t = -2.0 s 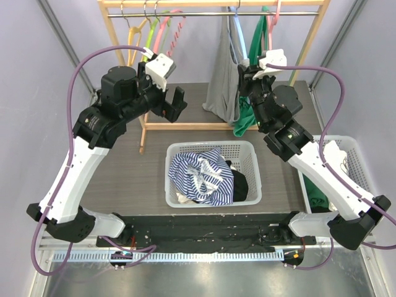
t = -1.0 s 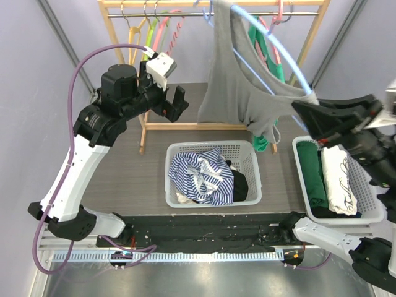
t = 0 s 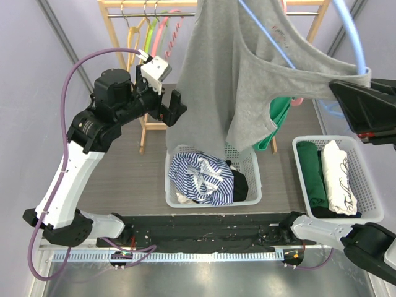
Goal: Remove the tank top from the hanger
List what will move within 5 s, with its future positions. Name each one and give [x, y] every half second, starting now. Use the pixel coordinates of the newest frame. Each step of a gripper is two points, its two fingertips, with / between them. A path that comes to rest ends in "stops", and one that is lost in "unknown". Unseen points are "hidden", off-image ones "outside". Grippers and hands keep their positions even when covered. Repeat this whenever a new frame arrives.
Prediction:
grey tank top: [235, 77] [228, 100] [236, 116] [227, 146] [220, 167] [220, 173] [217, 172] [209, 170] [202, 168] [199, 166] [198, 164]
light blue hanger: [303, 34] [266, 48] [264, 61] [233, 107] [213, 143] [209, 154] [204, 153] [194, 151] [185, 149] [184, 144] [182, 142]
robot's left gripper: [165, 90]/[187, 106] [165, 90]/[186, 106] [163, 91]/[184, 108] [158, 105]/[175, 129] [157, 120]/[168, 151] [175, 130]/[176, 158] [173, 141]/[174, 144] [174, 134]/[175, 138] [187, 137]/[187, 139] [187, 132]/[187, 135] [186, 129]/[186, 132]
robot's right gripper: [330, 75]/[332, 70] [308, 84]/[311, 80] [300, 102]/[303, 99] [268, 134]/[270, 131] [255, 162]/[256, 159] [255, 168]/[255, 164] [252, 154]/[253, 150] [248, 150]/[249, 147] [227, 145]/[228, 142] [245, 139]/[262, 117] [242, 150]/[250, 137]

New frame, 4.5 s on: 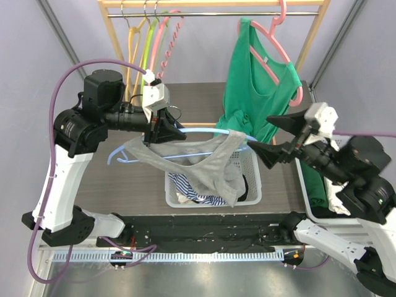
grey tank top: [199, 166] [198, 164] [197, 163] [198, 163] [211, 160] [214, 160] [209, 165] [205, 170] stops
light blue hanger: [184, 144] [182, 142] [181, 138] [181, 139] [182, 140] [183, 140] [184, 142] [186, 143] [194, 147] [203, 151] [208, 150]
robot's left gripper: [187, 132]/[187, 135] [186, 129]/[186, 132] [185, 128]/[186, 130] [186, 128]/[186, 131] [185, 128]/[185, 131] [184, 128]/[185, 131] [185, 129]/[185, 132] [187, 131]/[187, 134] [215, 134]/[214, 137] [215, 145]/[214, 148] [215, 145]/[214, 148]
robot's right gripper: [248, 139]/[265, 117] [239, 150]/[248, 138] [223, 144]/[230, 133] [223, 136]/[223, 136] [257, 133]/[257, 133] [259, 127]/[259, 127] [266, 142]/[266, 142] [249, 152]/[270, 140] [275, 163]/[292, 133] [251, 164]/[262, 137] [248, 161]/[253, 149]

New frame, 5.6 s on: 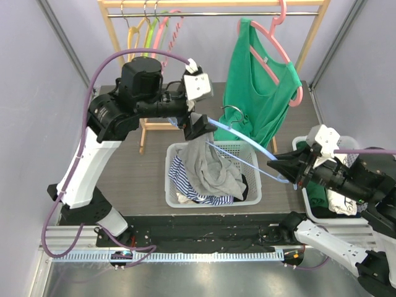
grey tank top: [209, 165] [209, 163] [209, 162] [209, 164] [209, 162] [209, 165] [215, 154] [215, 156] stops
light blue hanger: [234, 144] [236, 140] [237, 138] [236, 144] [238, 142] [241, 147] [258, 127] [262, 124] [264, 127] [266, 130] [278, 131]
robot's left gripper: [211, 96]/[218, 127] [178, 86]/[197, 112] [187, 102]/[203, 123] [199, 118]/[199, 119] [196, 106]/[202, 116] [193, 94]/[209, 115] [205, 102]/[218, 119] [232, 106]/[243, 122] [229, 109]/[229, 109] [223, 95]/[223, 95] [197, 77]/[197, 77]
robot's right gripper: [268, 158]/[269, 155] [269, 154]/[271, 152] [269, 152]/[271, 150] [275, 147]/[277, 145] [280, 149]/[282, 147] [279, 149]/[281, 147] [296, 133]/[299, 131] [295, 132]/[298, 130] [296, 135]/[299, 133] [299, 141]/[302, 139] [318, 153]/[322, 151]

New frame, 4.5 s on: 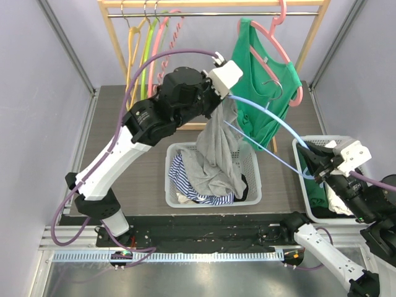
grey tank top: [215, 156] [213, 156] [215, 155] [212, 170] [210, 181] [211, 188] [217, 185] [215, 184] [213, 181] stops
light blue hanger: [266, 130] [278, 132] [283, 122] [272, 115] [271, 111] [269, 109] [262, 108] [253, 98] [247, 84] [212, 76] [204, 62]
robot's left gripper: [221, 92]/[221, 92] [197, 78]/[197, 78] [208, 94]/[208, 94] [214, 138]/[214, 138] [202, 170]/[202, 170] [205, 174]/[207, 191] [208, 172]/[212, 192] [202, 164]/[207, 186] [200, 125]/[210, 152] [160, 77]/[184, 108] [127, 58]/[160, 86]
robot's right gripper: [300, 142]/[303, 140] [321, 153]/[325, 151] [331, 144]/[335, 143] [310, 128]/[313, 127] [312, 125]/[315, 123] [305, 124]/[308, 122] [298, 122]/[302, 121] [286, 109]/[289, 108] [278, 93]/[281, 91] [225, 84]/[228, 81] [226, 80]/[229, 78]

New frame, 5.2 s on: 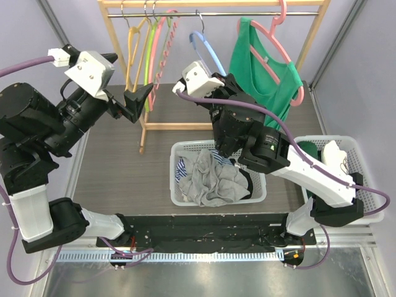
light blue hanger: [207, 57] [199, 46] [197, 42] [193, 41] [194, 42] [186, 42] [183, 43] [188, 50] stops
robot's left gripper: [118, 56]/[152, 82] [120, 65]/[154, 84] [120, 71]/[153, 89] [115, 71]/[149, 89] [119, 71]/[152, 89] [121, 72]/[154, 89] [123, 74]/[155, 91] [130, 74]/[161, 91] [149, 77]/[177, 96] [160, 82]/[186, 101] [170, 75]/[195, 95]
robot's right gripper: [227, 76]/[230, 74] [223, 60]/[227, 58] [218, 55]/[222, 53] [217, 53]/[220, 51] [217, 52]/[220, 50] [209, 55]/[212, 53] [203, 61]/[208, 59] [209, 87]/[237, 74] [306, 81]/[343, 77] [278, 56]/[317, 55] [270, 32]/[309, 30]

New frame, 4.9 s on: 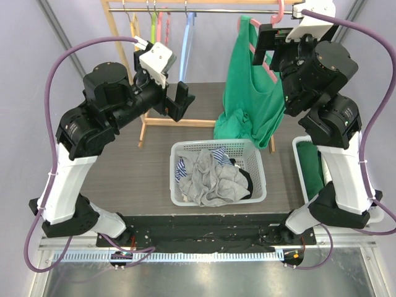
green tank top: [256, 90] [256, 90] [256, 90] [256, 90] [256, 90] [254, 91] [249, 92] [245, 91] [246, 90] [242, 91] [238, 108]
thick pink hanger: [270, 53] [270, 53] [270, 53] [270, 53] [270, 53] [269, 53] [265, 52] [259, 50] [261, 48] [256, 54] [249, 85]
robot's left gripper: [170, 76]/[195, 95] [171, 68]/[197, 88] [189, 63]/[214, 83] [192, 60]/[216, 81] [191, 62]/[216, 83] [190, 66]/[214, 86] [188, 67]/[212, 87] [183, 67]/[208, 88] [181, 68]/[206, 88] [175, 68]/[201, 88] [179, 69]/[203, 91]
robot's right gripper: [263, 35]/[303, 34] [309, 12]/[342, 18] [360, 28]/[381, 42] [325, 37]/[354, 40] [290, 55]/[312, 55] [276, 57]/[294, 56] [266, 69]/[273, 69] [271, 65]/[273, 64] [279, 64]/[282, 64] [269, 74]/[272, 74] [277, 104]/[279, 103]

